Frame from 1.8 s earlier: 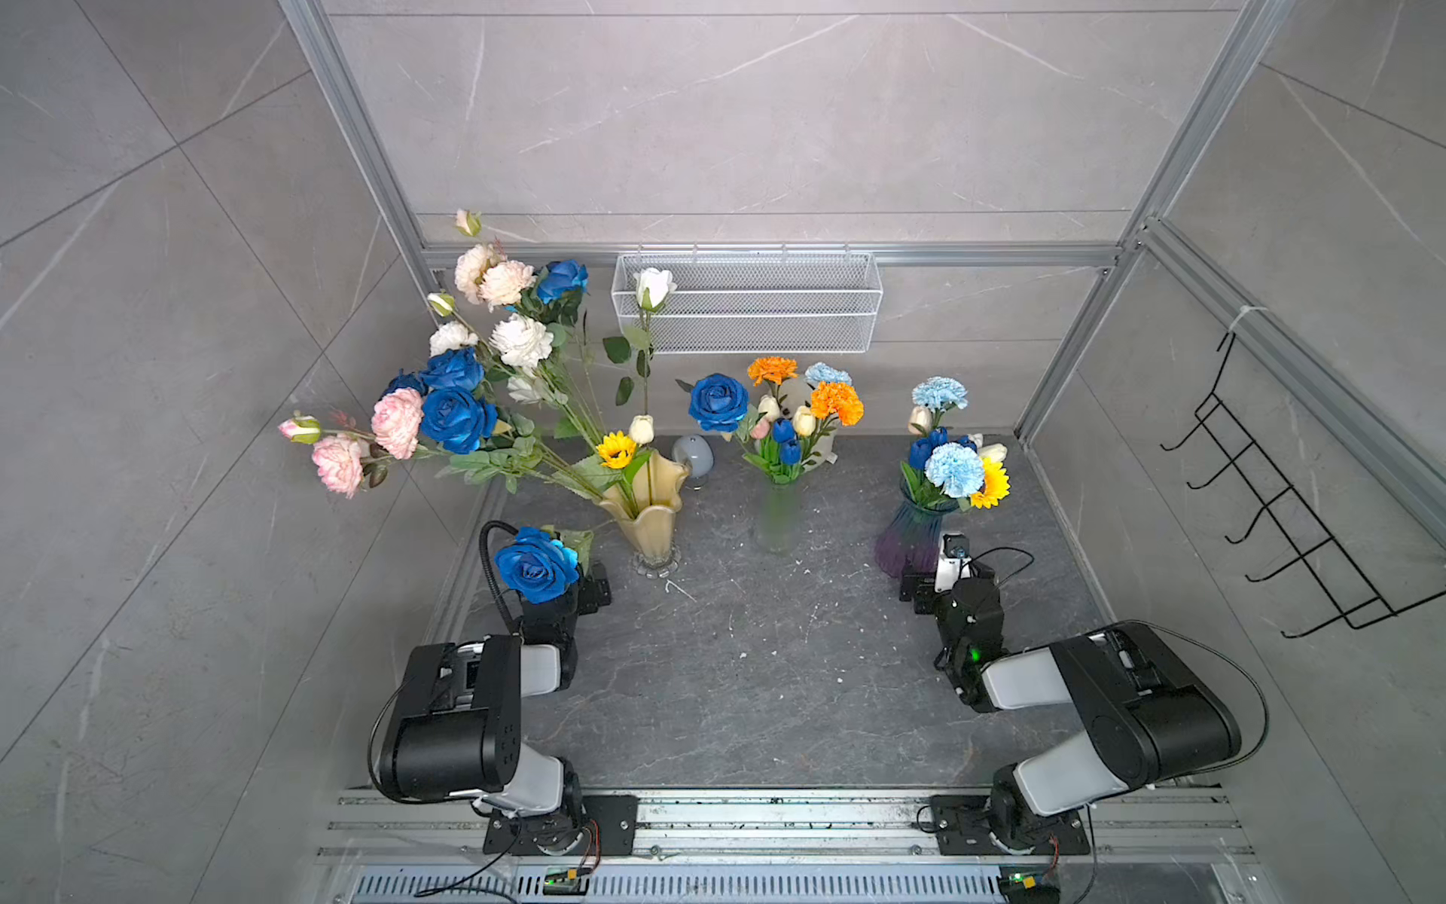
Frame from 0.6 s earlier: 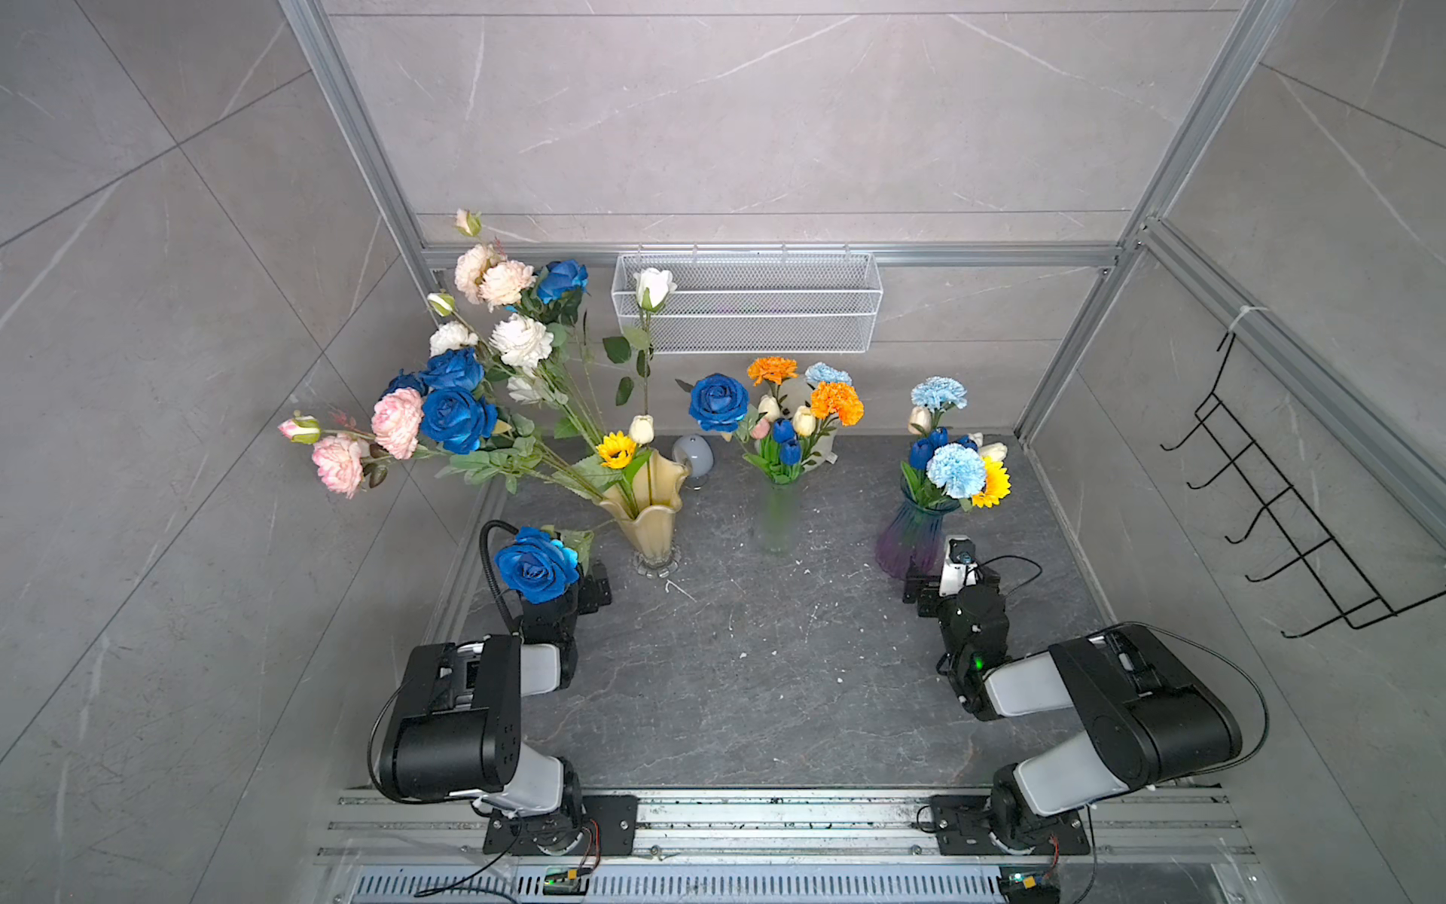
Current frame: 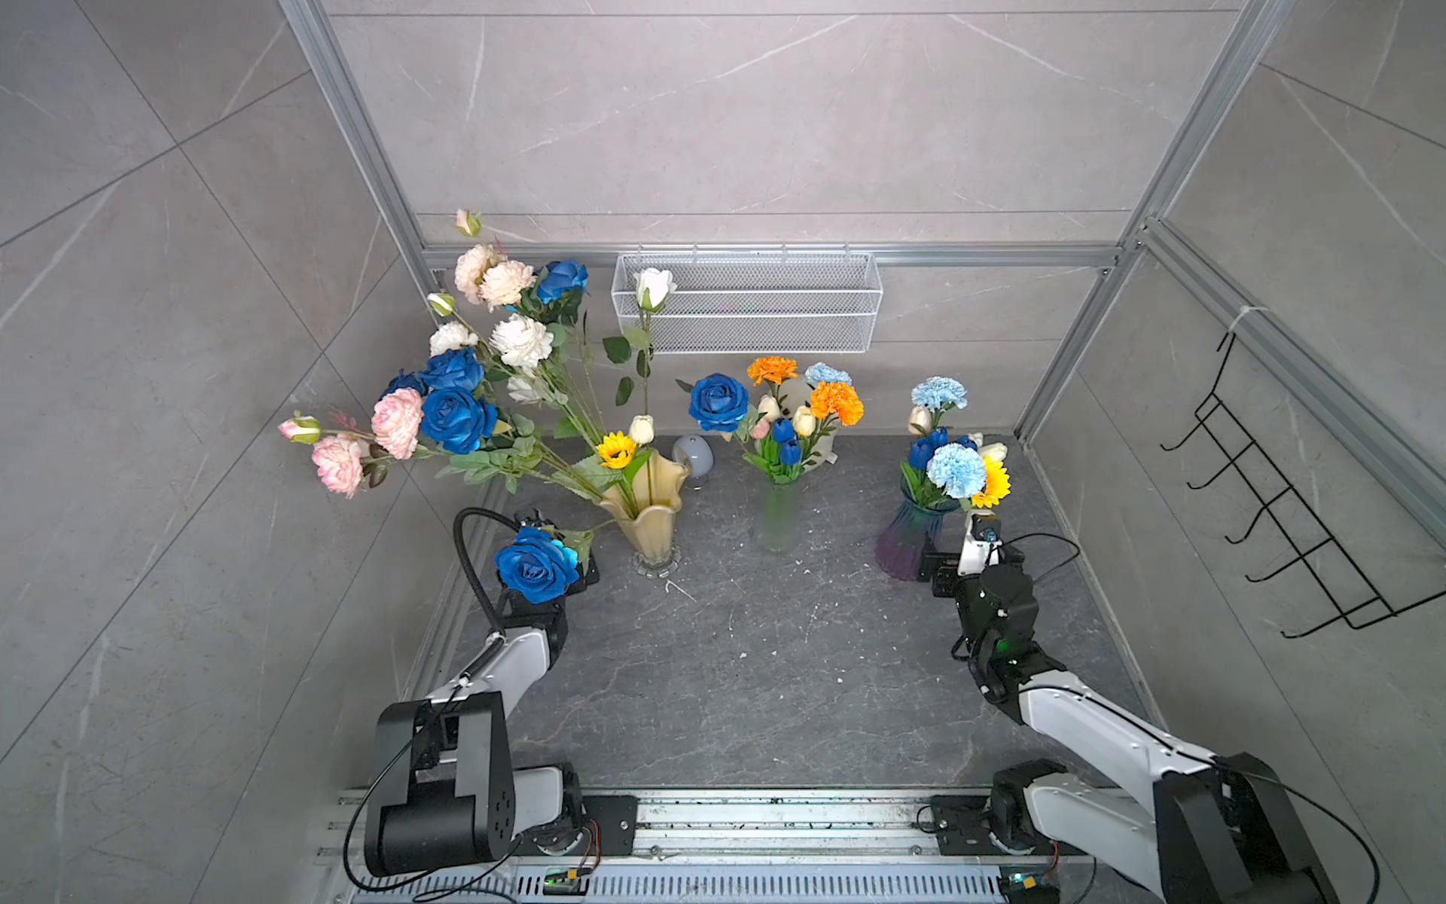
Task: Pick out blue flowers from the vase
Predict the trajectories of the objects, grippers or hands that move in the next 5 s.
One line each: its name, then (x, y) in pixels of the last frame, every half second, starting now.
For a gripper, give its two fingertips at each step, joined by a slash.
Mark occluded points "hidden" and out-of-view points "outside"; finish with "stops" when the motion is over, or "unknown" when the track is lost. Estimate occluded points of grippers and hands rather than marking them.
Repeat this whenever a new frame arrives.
blue rose: (551, 556) (551, 556) (551, 558) (577, 557) (583, 574) (617, 564) (599, 573) (572, 596) stops
robot's left gripper: (526, 564)/(580, 548) (526, 552)/(581, 531) (544, 562)/(596, 541) (559, 585)/(612, 566) (562, 594)/(620, 580) (557, 580)/(616, 565) (536, 582)/(593, 560) (539, 569)/(593, 546) (539, 563)/(592, 539) (539, 556)/(592, 533) (536, 549)/(590, 525)
robot's right gripper: (928, 534)/(990, 536) (924, 564)/(987, 568) (856, 623)/(920, 606) (760, 627)/(820, 599) (682, 582)/(737, 563) (645, 591)/(697, 554) (636, 582)/(678, 536) (602, 534)/(632, 501) (614, 549)/(641, 513) (592, 536)/(616, 504) (602, 538)/(633, 500)

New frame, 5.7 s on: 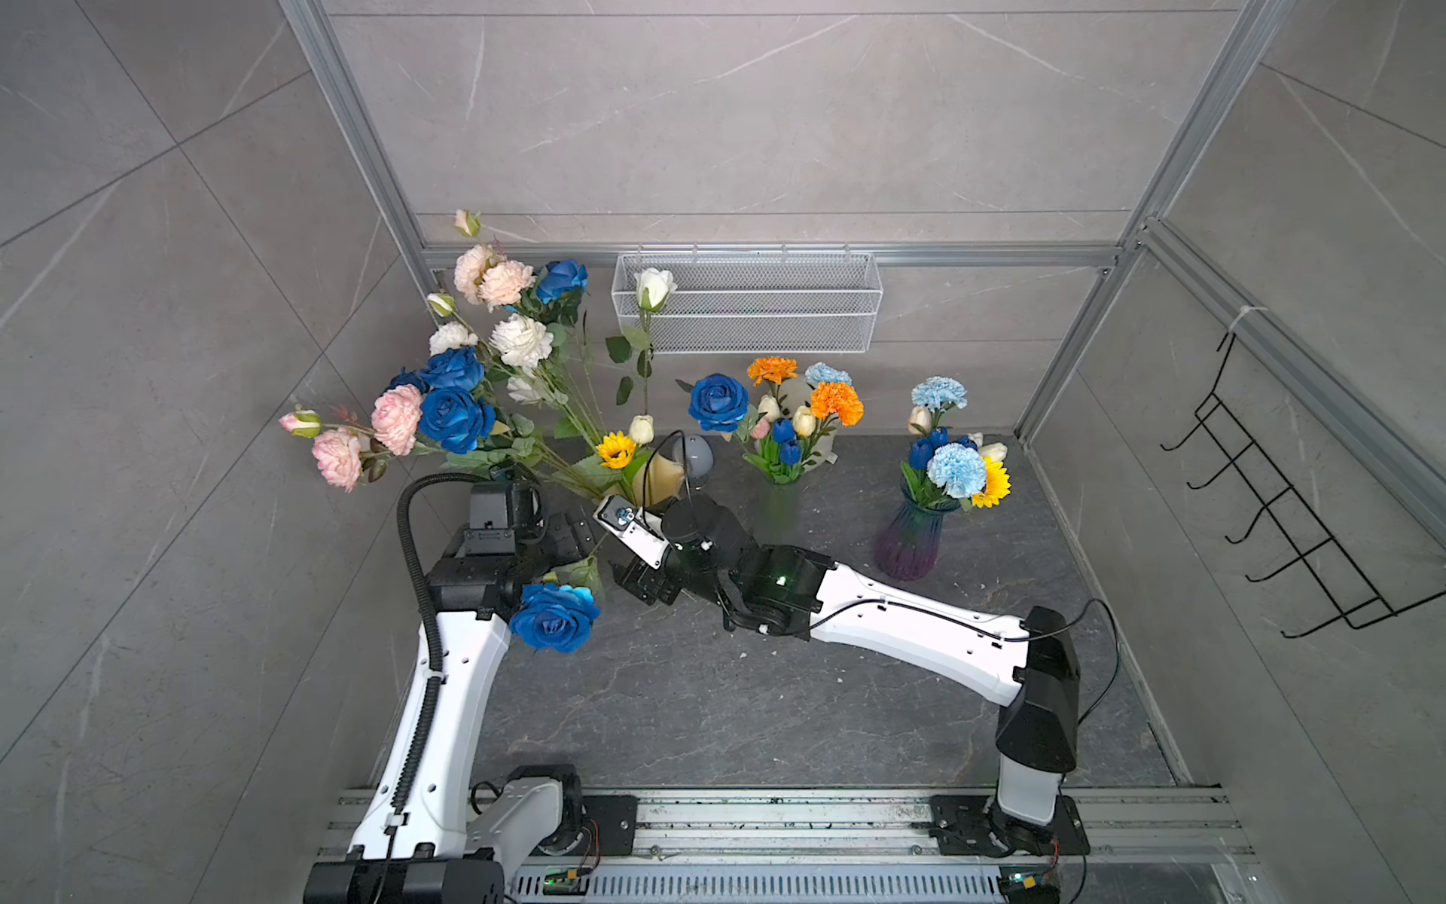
blue rose: (563, 603) (559, 606) (556, 608) (556, 579) (553, 500) (551, 421) (565, 344) (559, 365) (585, 334) (596, 330) (599, 338)
robot's left gripper: (528, 547)/(585, 526) (515, 556)/(575, 536) (491, 555)/(554, 534) (466, 572)/(533, 549) (461, 600)/(532, 579) (477, 601)/(546, 581) (533, 543)/(596, 541) (591, 448)/(643, 462) (626, 439)/(653, 450) (643, 455)/(645, 456) (637, 491)/(638, 491)
robot's right gripper: (612, 561)/(644, 512) (588, 566)/(620, 516) (570, 564)/(603, 516) (565, 539)/(594, 500) (576, 489)/(608, 455) (570, 448)/(572, 446) (563, 378)/(565, 375) (564, 401)/(567, 399) (580, 378)/(583, 375) (593, 377)/(596, 374) (578, 392)/(647, 347)

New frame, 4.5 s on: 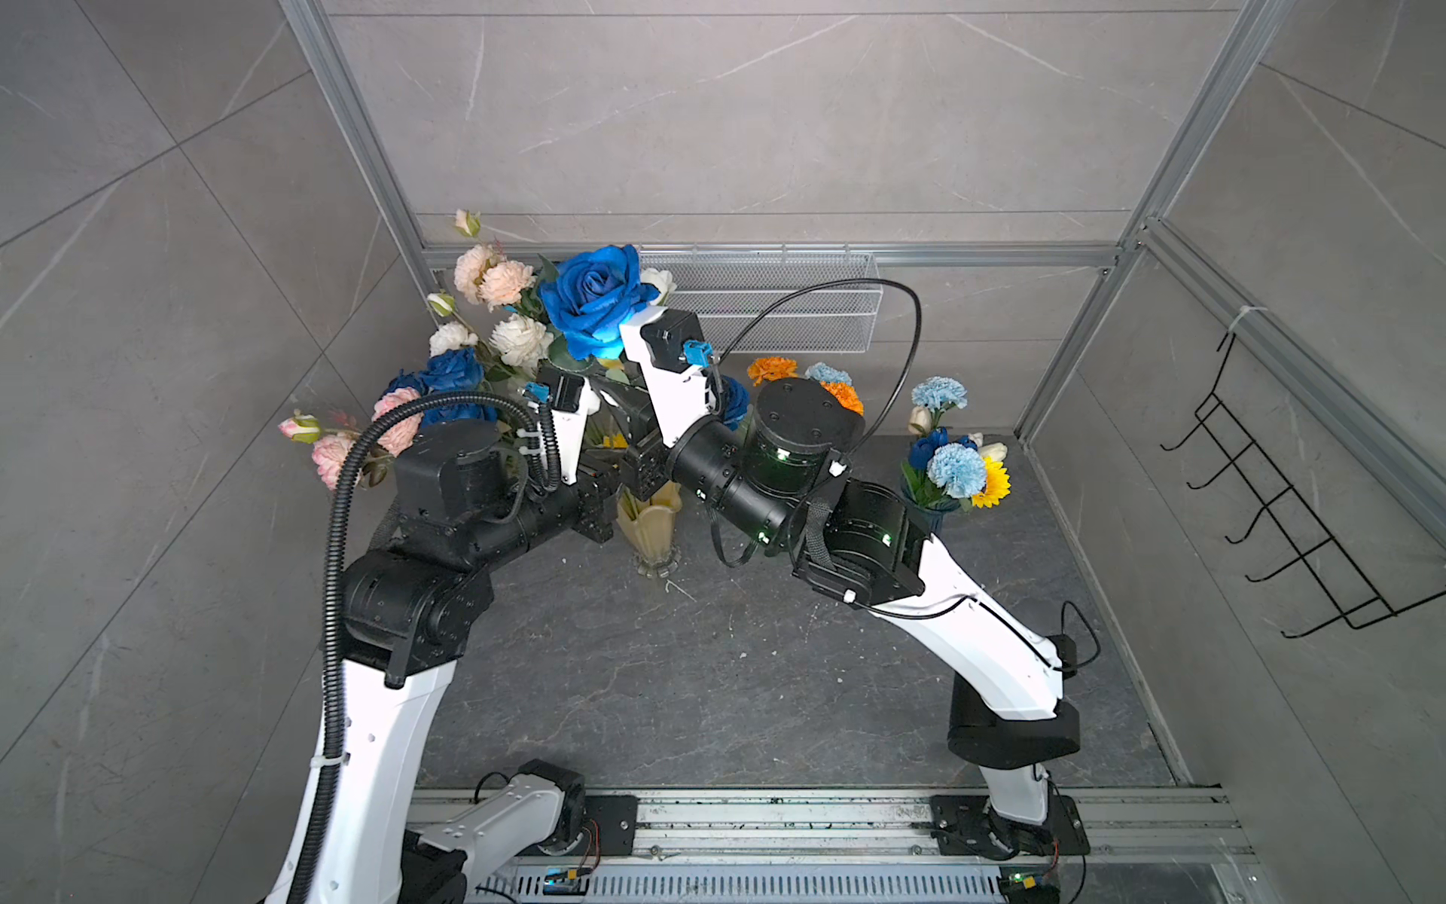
blue rose: (596, 330) (599, 339) (659, 400) (816, 531) (844, 585) (856, 604) (860, 613) (854, 621) (847, 621) (842, 621) hidden
robot's left gripper: (643, 457)/(644, 458) (637, 493)/(638, 494) (613, 504)/(614, 504) (699, 571)/(700, 572) (728, 594)/(729, 596) (747, 618)/(747, 619) (760, 607)/(764, 620) (750, 586)/(764, 617) (654, 549)/(705, 578) (466, 562)/(542, 554) (379, 563)/(464, 546)
robot's right gripper: (593, 378)/(596, 376) (578, 391)/(651, 344) (742, 394)/(833, 343) (903, 346)/(1014, 318) (853, 369)/(958, 333) (815, 391)/(908, 350) (810, 399)/(899, 359) (802, 401)/(890, 358) (686, 406)/(759, 342) (577, 481)/(626, 399) (522, 514)/(560, 440)

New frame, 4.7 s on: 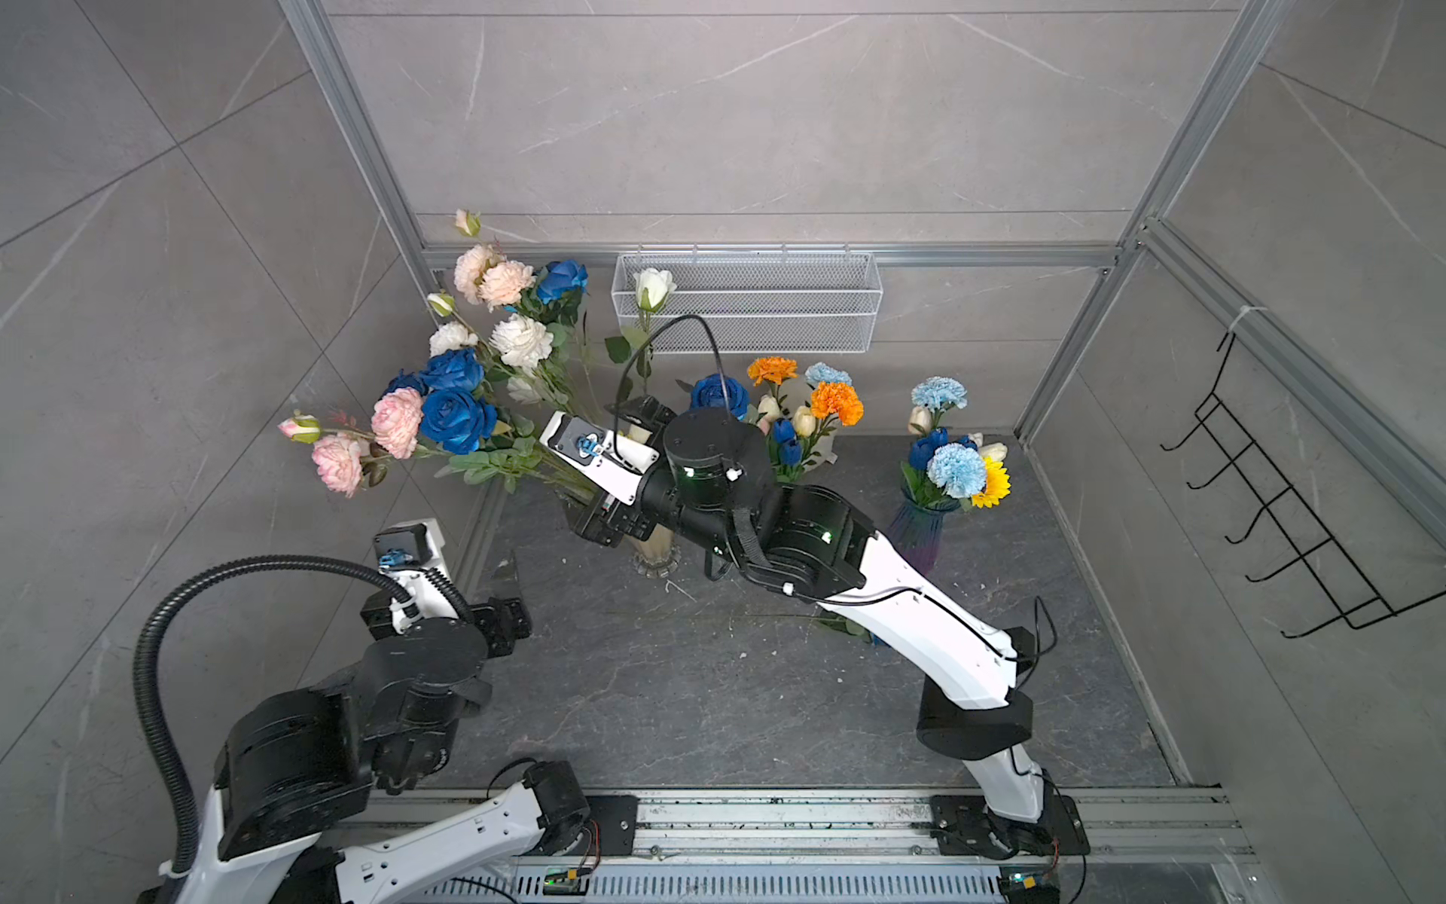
blue rose: (474, 429) (474, 429) (474, 429) (474, 429) (474, 429) (474, 429) (474, 427) (474, 427) (475, 426) (484, 411) (495, 393)
robot's left gripper: (437, 568)/(516, 556) (411, 548)/(496, 541) (438, 521)/(528, 525) (501, 506)/(586, 531) (548, 475)/(625, 514) (489, 458)/(570, 476) (448, 494)/(529, 485) (466, 550)/(543, 533) (477, 581)/(551, 560) stops
robot's right gripper: (559, 491)/(605, 410) (531, 509)/(570, 439) (543, 484)/(586, 423) (551, 486)/(588, 439) (549, 483)/(584, 438) (549, 479)/(578, 442) (549, 474)/(573, 443) (550, 463)/(565, 444) (547, 462)/(561, 444) (544, 465)/(554, 451) (556, 452)/(557, 451)

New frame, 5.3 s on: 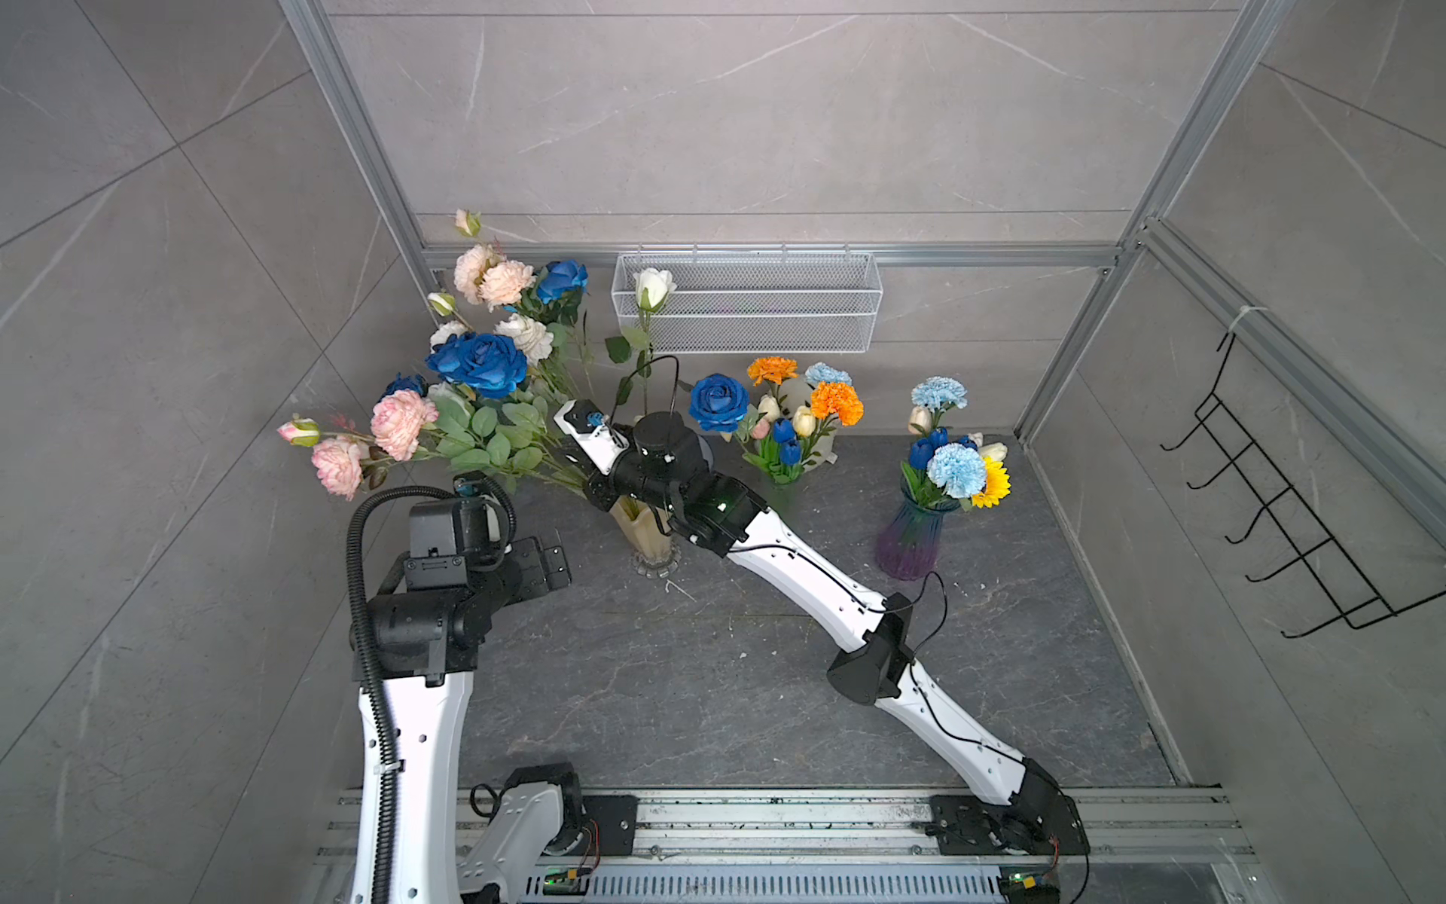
blue rose: (502, 382) (511, 337) (524, 292) (531, 253) (535, 227) (559, 272) (633, 361) (864, 543) (838, 587) (833, 578) (831, 574)
robot's left gripper: (491, 568)/(561, 549) (499, 544)/(567, 529) (548, 467)/(612, 468) (564, 425)/(617, 430) (635, 437)/(636, 438) (616, 485)/(617, 486) (610, 510)/(611, 511) (692, 576)/(693, 577) (691, 610)/(691, 610) (700, 611)/(701, 612) (700, 617)/(701, 618)
robot's right gripper: (560, 449)/(561, 447) (561, 411)/(562, 410) (562, 382)/(563, 380) (561, 366)/(562, 364) (576, 350)/(578, 348) (581, 387)/(615, 355) (827, 366)/(909, 314) (961, 341)/(1068, 309) (887, 379)/(979, 338) (865, 385)/(948, 348) (836, 391)/(911, 354)

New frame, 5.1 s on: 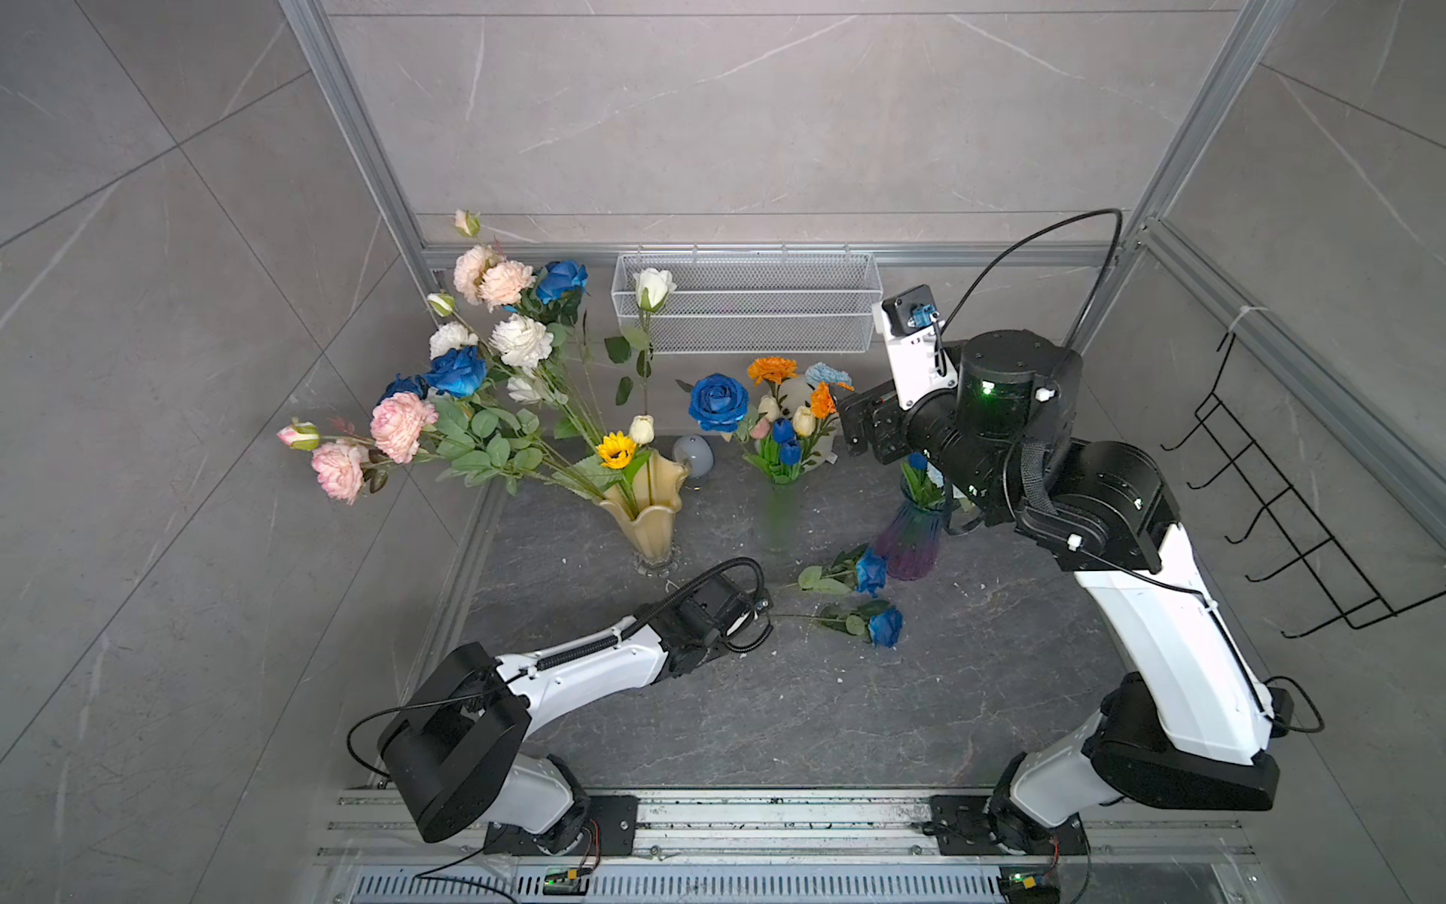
robot's left gripper: (701, 615)/(701, 616) (709, 612)/(710, 613) (713, 587)/(722, 621) (673, 553)/(705, 589) (533, 561)/(600, 570) (476, 575)/(545, 567) (472, 564)/(530, 542) (499, 561)/(550, 539) (501, 557)/(553, 538) (510, 546)/(562, 530) (532, 481)/(589, 476)
robot's right gripper: (832, 387)/(907, 351) (818, 382)/(892, 346) (820, 378)/(898, 339) (759, 385)/(833, 336) (555, 491)/(606, 411) (540, 473)/(589, 405) (554, 472)/(598, 417) (551, 476)/(590, 429) (559, 461)/(584, 432) (566, 450)/(577, 438) (561, 423)/(582, 400)

